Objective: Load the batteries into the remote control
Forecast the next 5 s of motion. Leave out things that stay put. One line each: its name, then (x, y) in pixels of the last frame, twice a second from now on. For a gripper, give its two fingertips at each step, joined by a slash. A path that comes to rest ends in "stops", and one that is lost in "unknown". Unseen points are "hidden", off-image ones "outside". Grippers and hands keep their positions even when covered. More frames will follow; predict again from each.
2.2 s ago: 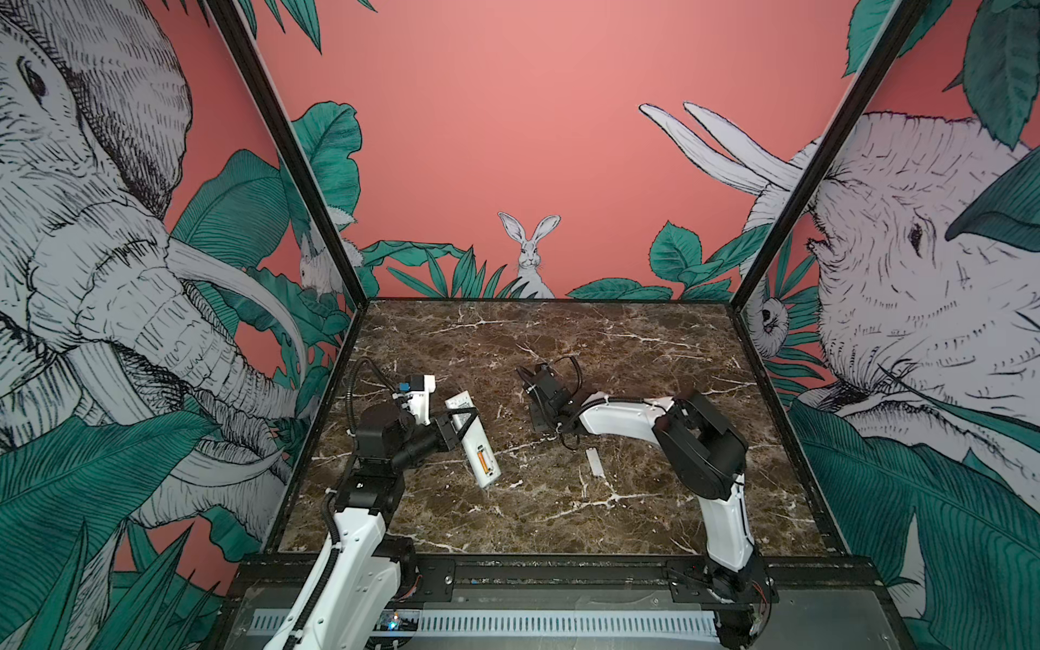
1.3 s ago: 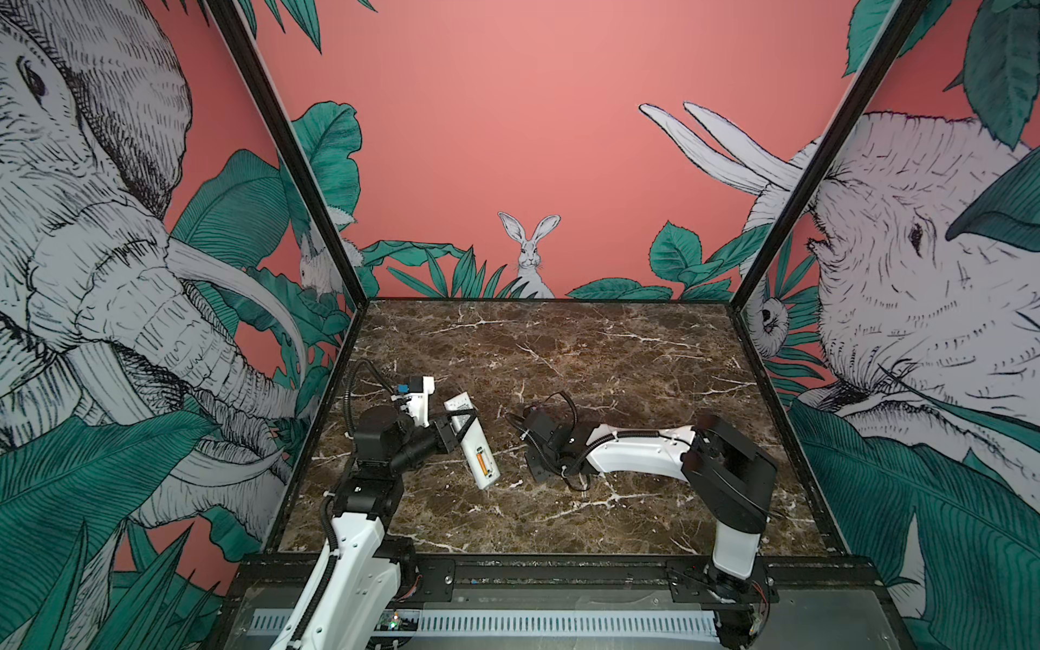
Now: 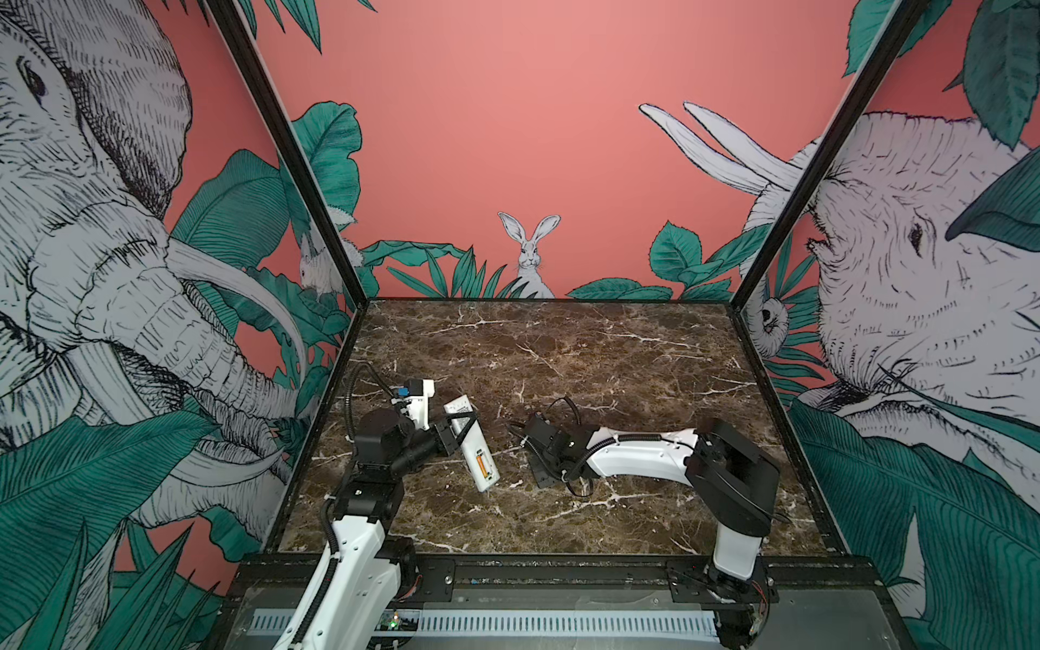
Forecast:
right gripper: (540, 487)/(546, 486) (541, 489)/(546, 487) (544, 491)/(549, 489) (523, 481)/(528, 479) (510, 480)/(515, 477) (503, 483)/(508, 479) stops

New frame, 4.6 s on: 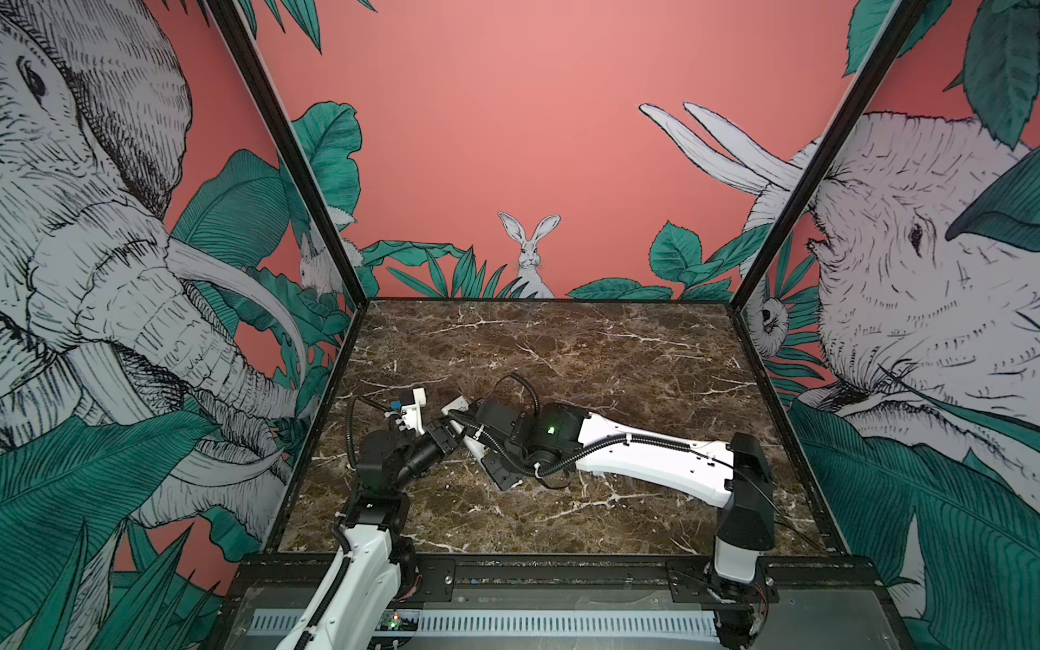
right gripper: (497, 486)/(502, 483) (497, 486)/(502, 482) (508, 481)/(514, 478) (533, 477)/(537, 474) (527, 487)/(529, 482) (522, 490)/(524, 485) (519, 491)/(521, 486) (517, 492)/(519, 487) stops

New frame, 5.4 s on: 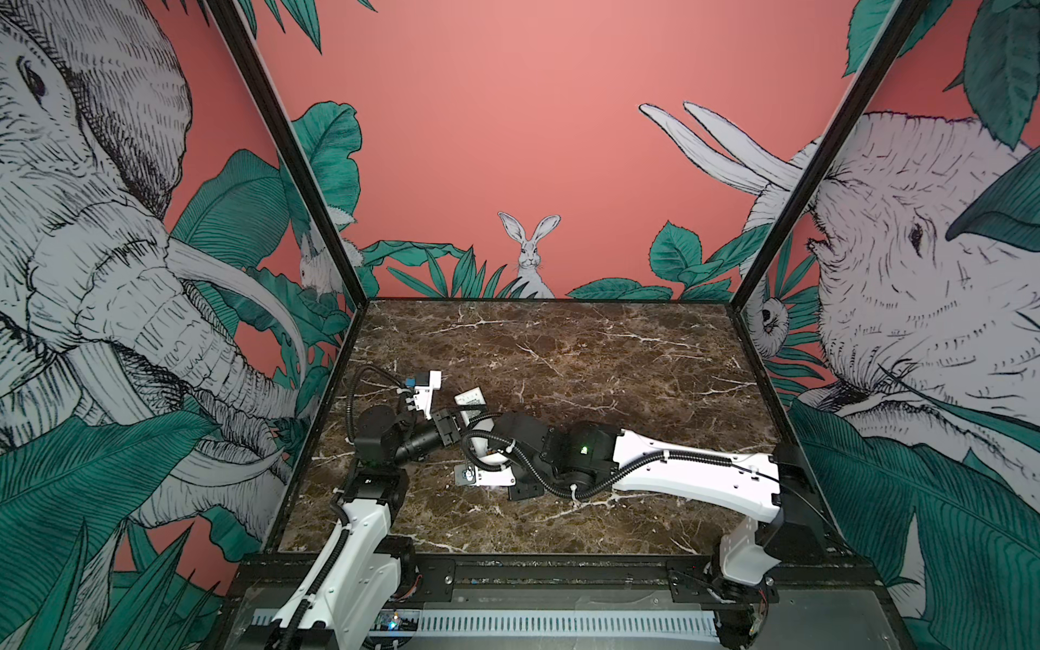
right gripper: (507, 489)/(509, 484) (507, 489)/(509, 484) (506, 487)/(508, 482) (505, 484)/(507, 479) (502, 482)/(504, 477) (499, 481)/(500, 476) (516, 474)/(522, 468) (546, 463)/(560, 455) (577, 452)/(598, 442) (579, 459)/(601, 450) (578, 465)/(601, 457)

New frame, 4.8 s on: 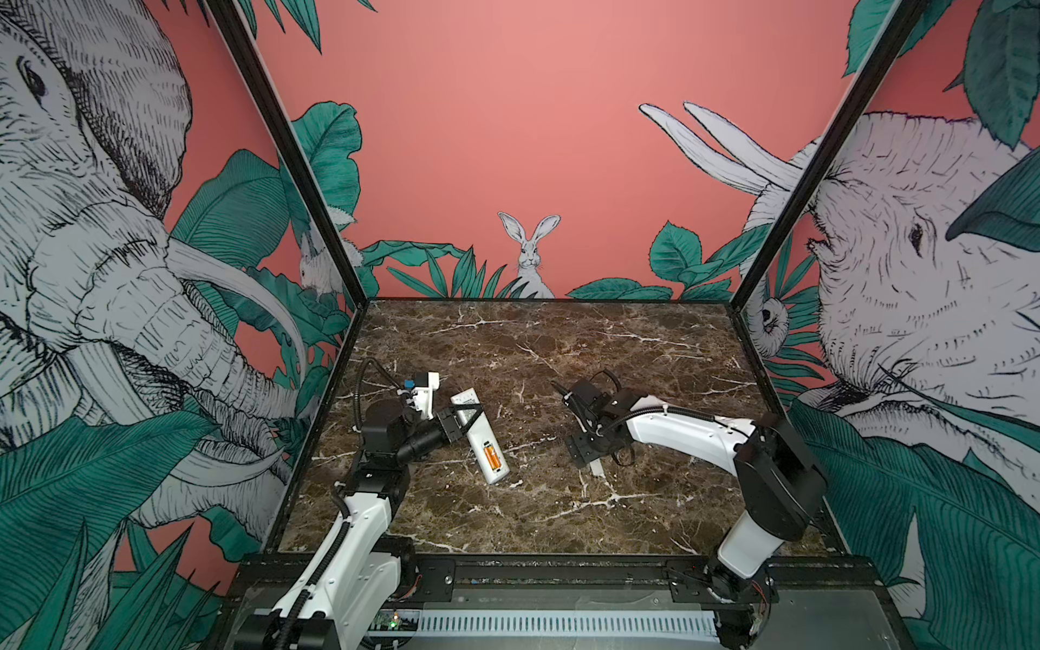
right gripper: (577, 465)/(600, 457) (580, 466)/(603, 458) (583, 464)/(601, 458) (586, 463)/(600, 458) (587, 463)/(600, 458) (582, 454)/(595, 449) (567, 450)/(580, 444) (544, 455)/(557, 448) (526, 457)/(539, 450) (513, 458)/(526, 452) (509, 458)/(522, 452)

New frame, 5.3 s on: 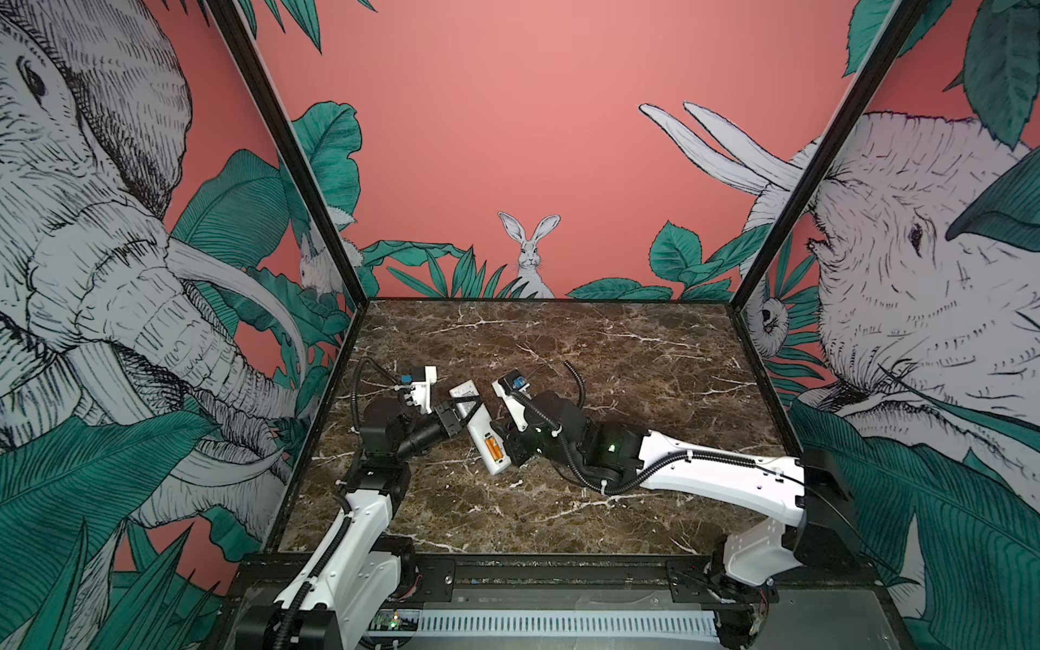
right gripper: (507, 458)/(520, 452) (492, 440)/(505, 435) (487, 440)/(500, 435) (485, 440)/(498, 435) (485, 440)/(497, 435) (486, 440)/(497, 435) (486, 440)/(497, 435) (485, 442)/(496, 437) (483, 446)/(494, 441) (485, 440)/(494, 435) (487, 437)/(495, 433)

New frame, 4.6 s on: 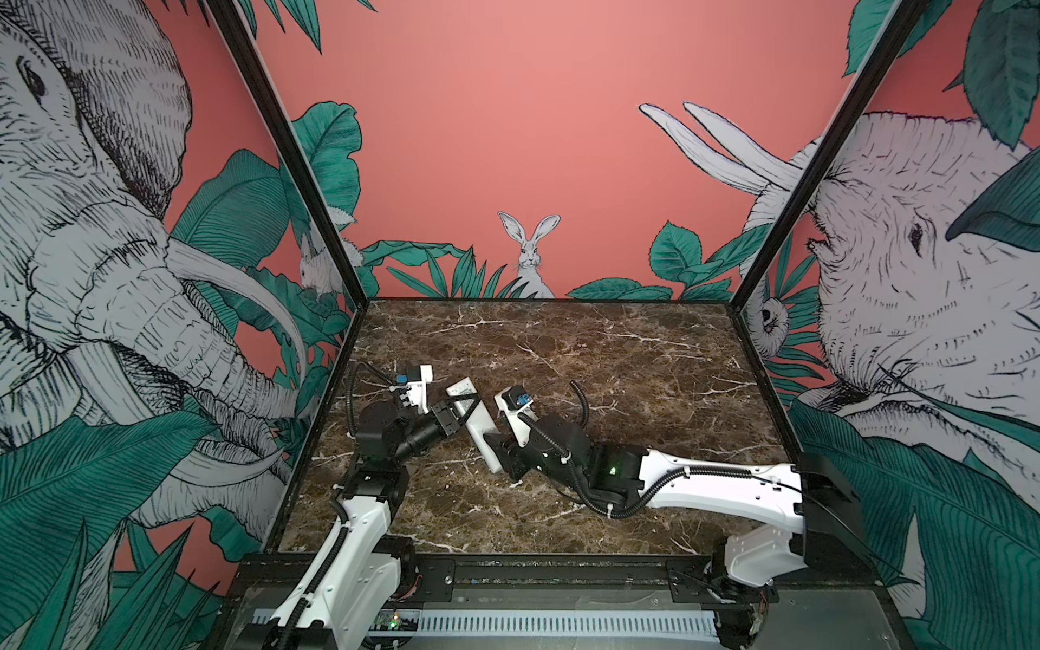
right gripper: (486, 439)/(494, 434) (488, 437)/(496, 432) (490, 438)/(497, 433) (492, 439)/(499, 434) (492, 439)/(498, 434) (488, 440)/(495, 435) (482, 445)/(490, 440) (478, 452)/(488, 447) stops

